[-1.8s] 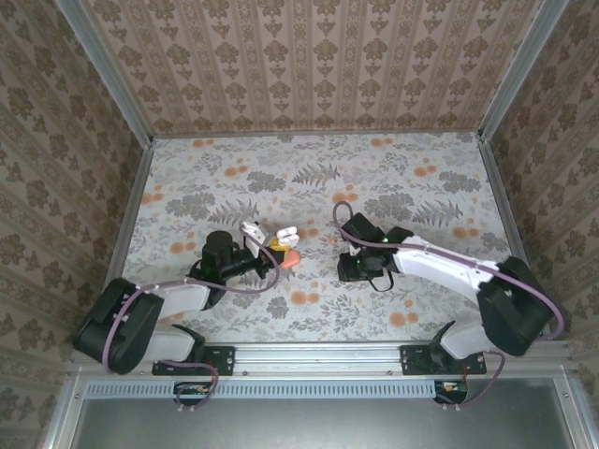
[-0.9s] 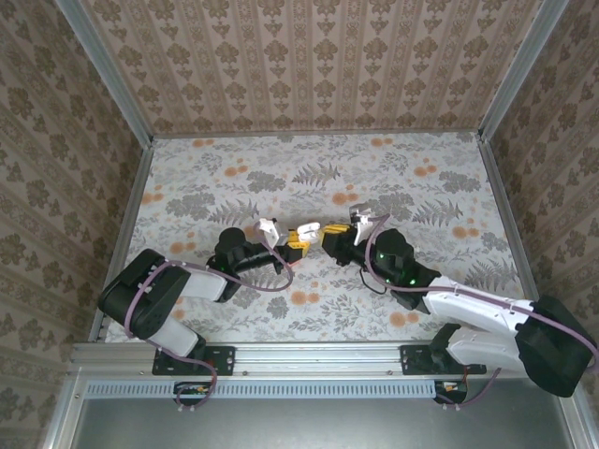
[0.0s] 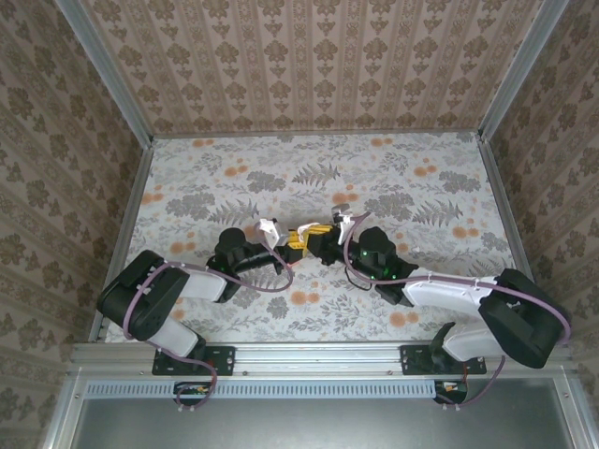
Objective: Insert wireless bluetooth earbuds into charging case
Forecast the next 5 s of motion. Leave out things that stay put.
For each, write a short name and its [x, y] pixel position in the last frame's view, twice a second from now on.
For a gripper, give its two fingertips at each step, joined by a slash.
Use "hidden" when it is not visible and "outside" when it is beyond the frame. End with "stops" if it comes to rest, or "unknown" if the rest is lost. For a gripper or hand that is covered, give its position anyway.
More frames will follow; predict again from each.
white earbud: [305, 231] [305, 230] [302, 229] [304, 231] [306, 232] [307, 233] [307, 234] [306, 235] [307, 237] [308, 240] [310, 243]
robot's right gripper: [304, 233]/[308, 230] [303, 233]/[308, 230] [302, 230]/[305, 228] [303, 232]/[307, 230] [305, 234]/[309, 231] [306, 236]/[310, 233] [305, 236]/[309, 234] [304, 237]/[308, 234] [305, 240]/[309, 237] [307, 243]/[311, 240] [310, 245]/[314, 241]

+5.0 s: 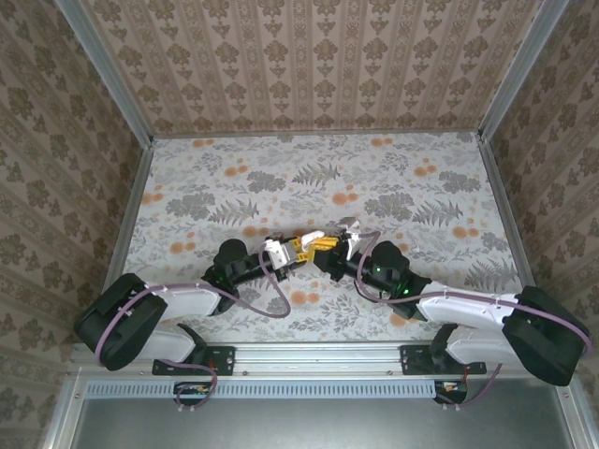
white charging case: [313, 241] [313, 243] [313, 245] [314, 246] [312, 238] [307, 230] [299, 229] [289, 230] [279, 230] stops
white earbud: [310, 243] [312, 244] [314, 244] [316, 244] [304, 317] [297, 361] [297, 361] [297, 361] [297, 361] [297, 361] hidden
robot's left gripper: [311, 245]/[313, 250] [313, 249]/[315, 254] [313, 249]/[315, 255] [313, 250]/[315, 256] [312, 244]/[314, 249] [306, 235]/[309, 239] [299, 233]/[302, 237] [288, 236]/[291, 239] [276, 237]/[280, 240] stops
robot's right gripper: [310, 246]/[314, 242] [315, 249]/[319, 244] [316, 248]/[319, 243] [317, 247]/[321, 242] [326, 239]/[331, 235] [327, 254]/[334, 251] [319, 296]/[327, 294] [297, 339]/[308, 337] [294, 360]/[305, 357] [295, 364]/[305, 361] [300, 358]/[306, 356]

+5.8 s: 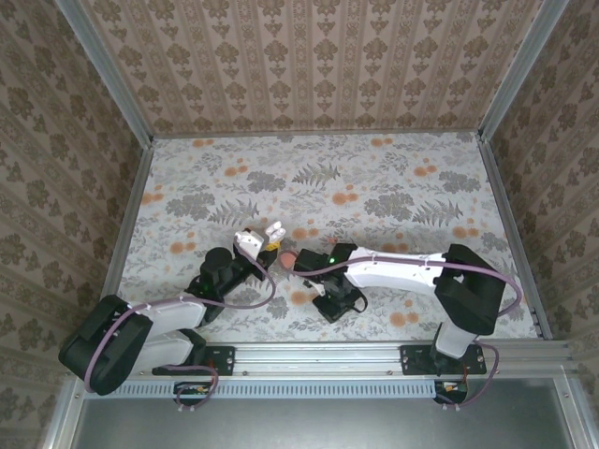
white charging case: [275, 232] [273, 232] [271, 232] [272, 232] [273, 231] [272, 231] [272, 230] [270, 229] [270, 229] [265, 227] [260, 224]
white earbud: hidden hidden hidden [341, 314] [340, 319] [337, 332] [334, 345] [333, 348] [336, 349] hidden hidden
robot's left gripper: [274, 238]/[278, 241] [272, 239]/[276, 242] [269, 239]/[274, 242] [270, 236]/[274, 239] [271, 237]/[275, 240] [270, 236]/[274, 239] [269, 237]/[273, 240] [268, 235]/[272, 239] [267, 236]/[272, 239] [268, 237]/[272, 240] [263, 233]/[267, 236]
robot's right gripper: [331, 318]/[336, 314] [342, 315]/[345, 308] [342, 314]/[347, 302] [347, 302]/[362, 302] [344, 311]/[358, 316] [338, 312]/[351, 316] [328, 326]/[341, 328] [329, 348]/[342, 348] [332, 351]/[340, 351] [329, 334]/[337, 335] [337, 304]/[342, 299]

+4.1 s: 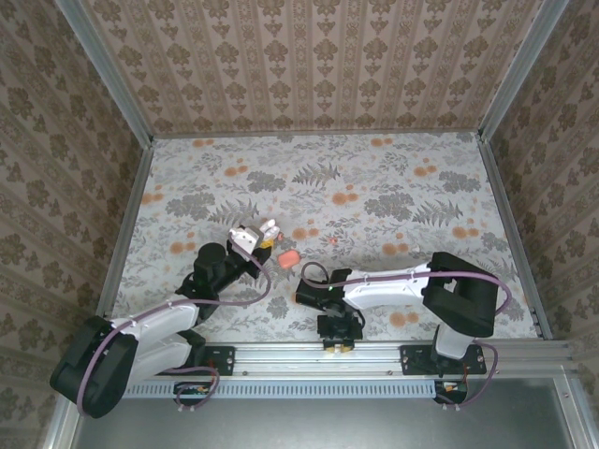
white charging case: [270, 229] [264, 226] [259, 223] [255, 222] [253, 223] [253, 223] [254, 224] [254, 224] [255, 225] [261, 229] [286, 246]
white earbud: [337, 349] hidden hidden hidden hidden [344, 300] [344, 300] [344, 300] [345, 300] [345, 299] hidden
robot's left gripper: [267, 236]/[272, 239] [268, 237]/[272, 240] [260, 231]/[265, 234] [251, 228]/[256, 231] [251, 231]/[256, 233] [251, 231]/[256, 233] [253, 232]/[257, 235] [253, 232]/[257, 234] [253, 232]/[258, 234] [257, 235]/[261, 237] [288, 255]/[290, 259]
robot's right gripper: [332, 350]/[340, 350] [332, 326]/[340, 326] [340, 301]/[345, 296] [345, 301]/[348, 295] [345, 306]/[349, 295] [344, 291]/[355, 282] [344, 306]/[359, 311] [338, 299]/[350, 305] [342, 299]/[351, 303] [341, 290]/[346, 292] [329, 254]/[335, 252]

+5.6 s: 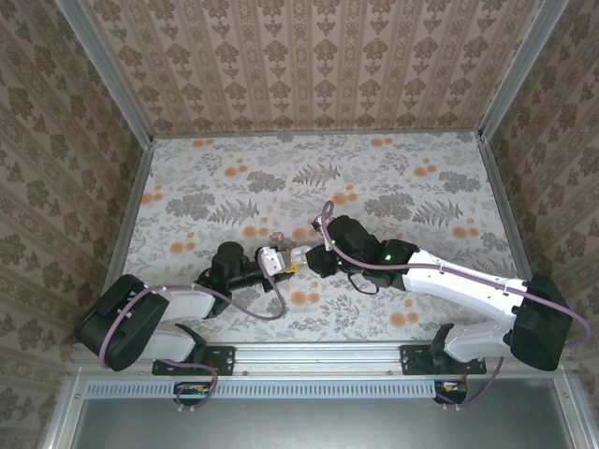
robot's right gripper: [308, 256]/[313, 253] [307, 259]/[312, 258] [308, 261]/[313, 262] [319, 265]/[324, 266] [316, 268]/[321, 271] [316, 266]/[320, 269] [323, 260]/[328, 261] [313, 263]/[318, 264] [306, 263]/[312, 266] [303, 262]/[308, 264] [300, 262]/[307, 265]

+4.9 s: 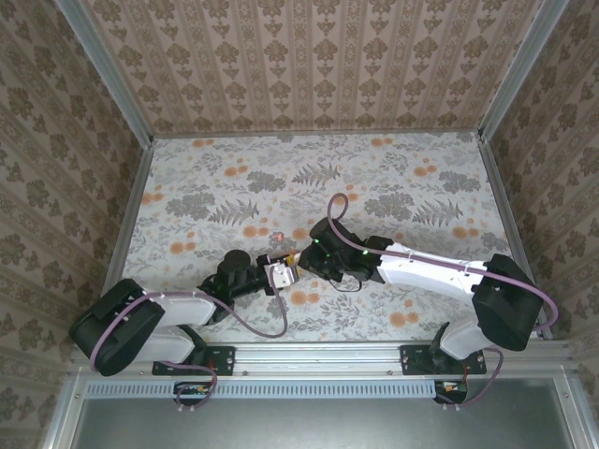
robot's right gripper: [301, 263]/[308, 266] [297, 260]/[305, 264] [295, 258]/[304, 264] [296, 254]/[304, 260] [297, 253]/[305, 258] [297, 252]/[306, 258] [298, 239]/[307, 245] [304, 238]/[310, 240] [305, 250]/[309, 251] [299, 252]/[302, 253] [298, 252]/[304, 253]

